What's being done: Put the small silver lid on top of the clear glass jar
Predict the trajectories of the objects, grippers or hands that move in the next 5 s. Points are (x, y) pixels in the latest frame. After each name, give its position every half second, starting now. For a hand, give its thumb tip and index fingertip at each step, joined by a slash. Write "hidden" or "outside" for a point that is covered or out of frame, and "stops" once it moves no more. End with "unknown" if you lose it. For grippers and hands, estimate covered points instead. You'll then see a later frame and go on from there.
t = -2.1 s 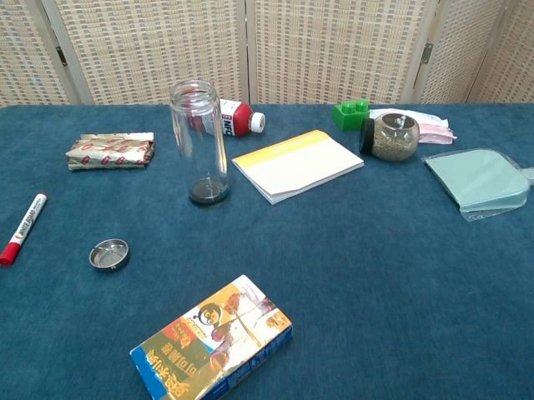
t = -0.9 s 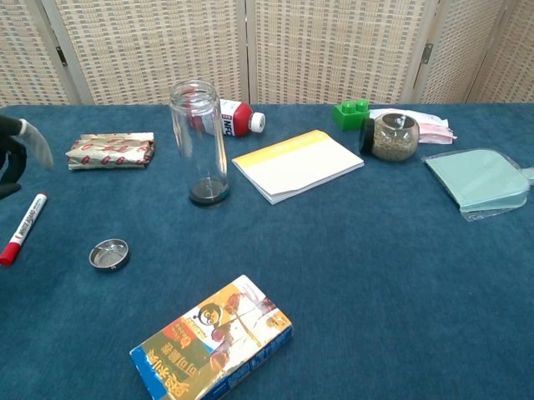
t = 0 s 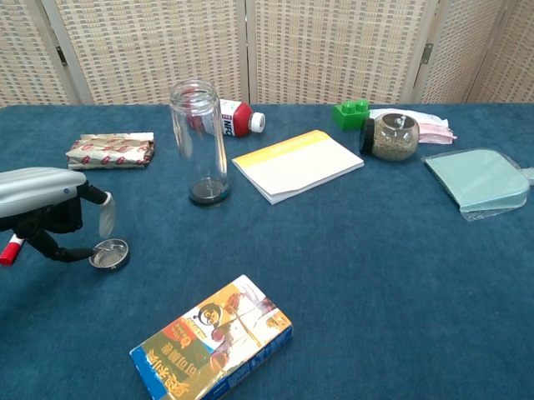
small silver lid: (109, 255) (109, 255) (109, 255) (108, 254) (112, 255) (108, 231) (101, 146) (132, 87) (169, 69) (188, 77) (188, 84)
five-fingered robot hand: (93, 252)/(104, 237) (101, 258)/(107, 246) (101, 252)/(100, 248) (101, 252)/(98, 250) (108, 252)/(103, 249) (105, 225)/(101, 222) (100, 133)/(96, 130) (131, 73)/(126, 69) (169, 55)/(165, 51) (189, 64)/(184, 61) (186, 71)/(183, 69)

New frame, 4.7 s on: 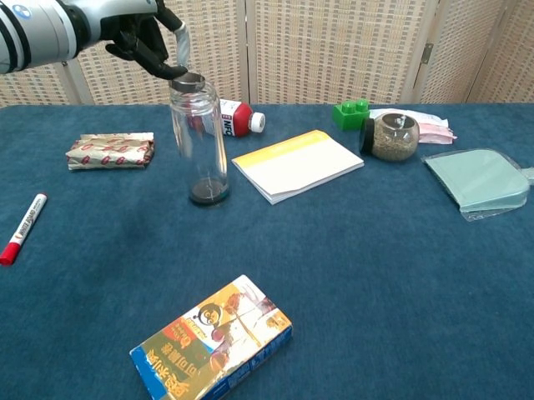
small silver lid: (187, 82) (189, 85) (189, 87) (191, 92) stops
five-fingered robot hand: (187, 70)/(183, 68) (186, 71)/(184, 69) (185, 71)/(189, 72) (185, 73)/(191, 68) (166, 70)/(175, 64) (173, 38)/(183, 72) (187, 48)/(198, 78) (192, 61)/(199, 85) (195, 72)/(200, 92) (195, 77)/(198, 94) (191, 80)/(193, 95)

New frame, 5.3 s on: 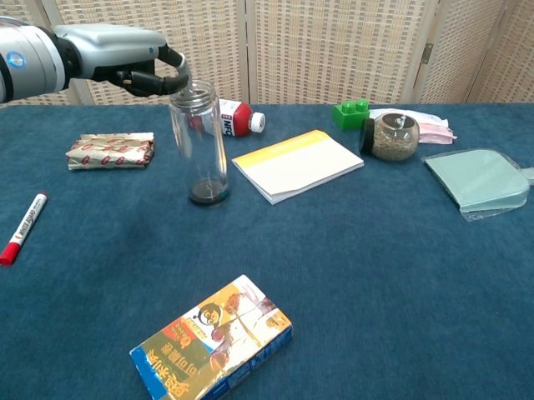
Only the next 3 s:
five-fingered robot hand: (186, 80)/(187, 95) (189, 78)/(189, 95) (199, 77)/(198, 94) (205, 80)/(203, 96) (205, 83)/(203, 98) (189, 61)/(191, 80) (108, 43)/(117, 52)

